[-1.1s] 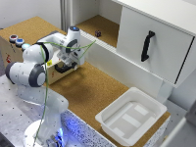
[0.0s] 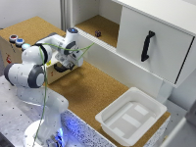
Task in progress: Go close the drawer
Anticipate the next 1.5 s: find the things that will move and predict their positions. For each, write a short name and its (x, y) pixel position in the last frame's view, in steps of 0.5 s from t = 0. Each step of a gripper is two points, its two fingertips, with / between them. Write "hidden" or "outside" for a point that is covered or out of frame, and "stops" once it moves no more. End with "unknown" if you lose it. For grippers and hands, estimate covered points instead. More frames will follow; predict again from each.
wooden drawer with black handle: (58, 65) (55, 62) (52, 60) (48, 57)
gripper: (74, 65)/(70, 62) (72, 63)/(70, 62) (67, 60)/(65, 59) (62, 56)/(60, 55)

